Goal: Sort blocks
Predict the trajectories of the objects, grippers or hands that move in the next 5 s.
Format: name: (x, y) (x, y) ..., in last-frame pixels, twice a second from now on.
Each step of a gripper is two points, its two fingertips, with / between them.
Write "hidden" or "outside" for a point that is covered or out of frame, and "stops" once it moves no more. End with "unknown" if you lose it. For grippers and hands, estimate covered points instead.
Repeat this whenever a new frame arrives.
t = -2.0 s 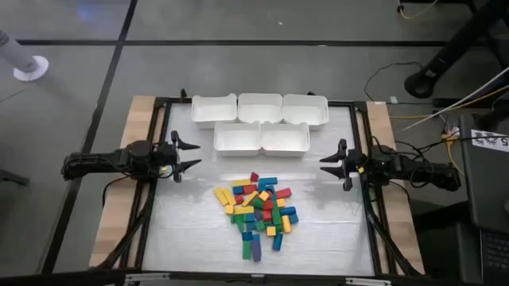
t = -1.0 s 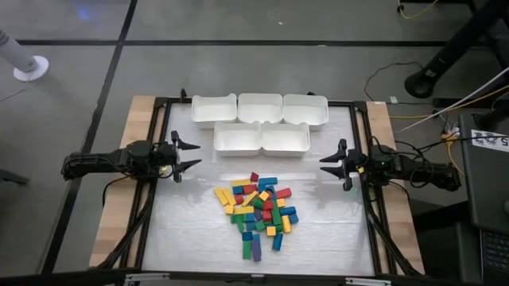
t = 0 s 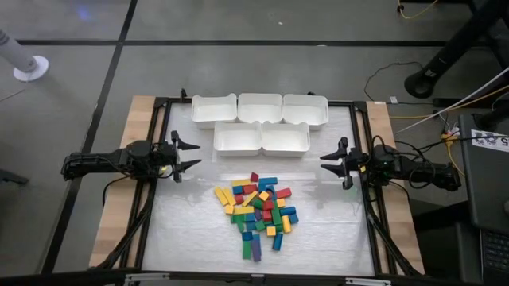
red rectangular block: (283, 193) (283, 193) (283, 193) (283, 193) (283, 193) (283, 193) (283, 193) (283, 189) (283, 185) (282, 180) (281, 157)
robot's right gripper: (321, 165)/(320, 159) (321, 161)/(321, 155) (311, 160)/(311, 154) (294, 171)/(293, 160) (290, 190)/(287, 181) (289, 196)/(285, 185) (290, 199)/(286, 188) (287, 197)/(285, 189) (287, 196)/(285, 190) (289, 181)/(287, 174) (285, 148)/(283, 142)

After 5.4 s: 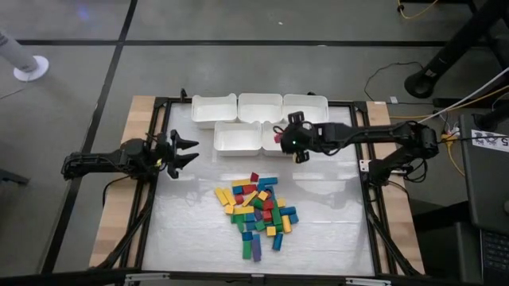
long yellow block: (221, 196) (221, 196) (221, 196) (221, 196) (221, 196) (222, 196) (224, 196) (228, 195) (233, 170) (234, 141) (236, 144)
robot's left gripper: (199, 144)/(199, 154) (195, 135)/(197, 144) (214, 160)/(213, 172) (222, 174)/(220, 186) (221, 183)/(217, 194) (221, 189)/(217, 199) (220, 192)/(218, 197) (224, 193)/(223, 198) (232, 168)/(232, 173) (229, 141)/(230, 147) (228, 139)/(230, 147)
robot's right gripper: (288, 138)/(287, 130) (287, 138)/(286, 126) (282, 136)/(282, 124) (277, 149)/(277, 137) (276, 150)/(277, 138) (276, 151)/(277, 138) (276, 151)/(277, 139) (279, 162)/(280, 150) (280, 164)/(281, 153) (281, 175)/(281, 163) (283, 188)/(281, 176)

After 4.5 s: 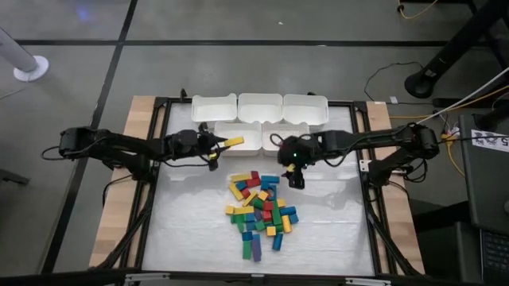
robot's right gripper: (281, 175)/(281, 163) (283, 188)/(281, 176) (292, 204)/(289, 192) (295, 222)/(293, 209) (293, 226)/(290, 213) (294, 226)/(291, 213) (295, 228)/(292, 216) (292, 224)/(291, 218) (295, 221)/(294, 214) (298, 186)/(298, 180) (298, 142)/(297, 136)

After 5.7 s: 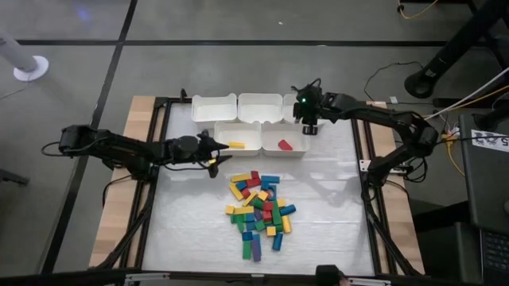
small green block: (240, 227) (240, 227) (240, 227) (240, 227) (240, 227) (241, 226) (242, 223) (243, 221) (255, 161) (250, 114) (249, 104)
robot's left gripper: (230, 149)/(232, 157) (231, 172)/(231, 181) (235, 200)/(233, 210) (242, 224)/(238, 234) (247, 224)/(241, 232) (245, 223)/(239, 230) (243, 225)/(241, 228) (246, 219)/(245, 222) (256, 158)/(256, 161) (245, 105)/(246, 108) (249, 99)/(252, 106)
robot's right gripper: (303, 115)/(304, 107) (300, 115)/(301, 107) (297, 119)/(298, 111) (296, 119)/(298, 111) (295, 121)/(297, 114) (295, 121)/(297, 114) (295, 121)/(297, 114) (295, 121)/(297, 114) (292, 125)/(294, 118) stops

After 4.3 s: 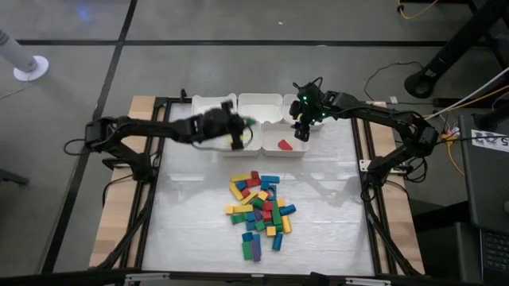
small green block: (251, 122) (250, 102) stops
robot's left gripper: (250, 119)/(251, 122) (249, 101)/(250, 104) (250, 99)/(254, 109) (264, 177)/(259, 188) (270, 222)/(262, 232) (265, 237)/(256, 244) (263, 246)/(253, 251) (260, 246)/(253, 249) (262, 243)/(257, 246) (251, 188)/(248, 192) (218, 117)/(218, 123)
robot's right gripper: (291, 126)/(293, 119) (291, 126)/(293, 119) (291, 126)/(293, 119) (291, 126)/(293, 119) (291, 126)/(293, 119) (291, 126)/(293, 119) (291, 126)/(293, 119) (291, 126)/(293, 119) (291, 126)/(293, 119) (290, 131)/(291, 124) (284, 148)/(283, 141)

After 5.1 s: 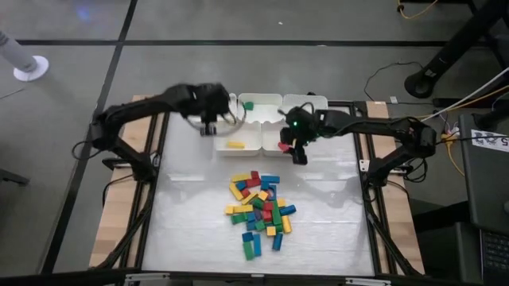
robot's left gripper: (213, 107)/(214, 113) (207, 92)/(209, 97) (210, 99)/(211, 104) (211, 99)/(212, 103) (209, 98)/(213, 104) (212, 102)/(218, 109) (220, 116)/(226, 124) (231, 149)/(233, 160) (230, 153)/(233, 164) (230, 155)/(232, 166) (214, 163)/(218, 176)
robot's right gripper: (283, 153)/(282, 145) (282, 171)/(280, 163) (283, 141)/(283, 133) (280, 111)/(282, 102) (280, 111)/(282, 102) (277, 157)/(277, 149) (279, 192)/(278, 183) (287, 210)/(292, 204) (284, 225)/(289, 219) stops

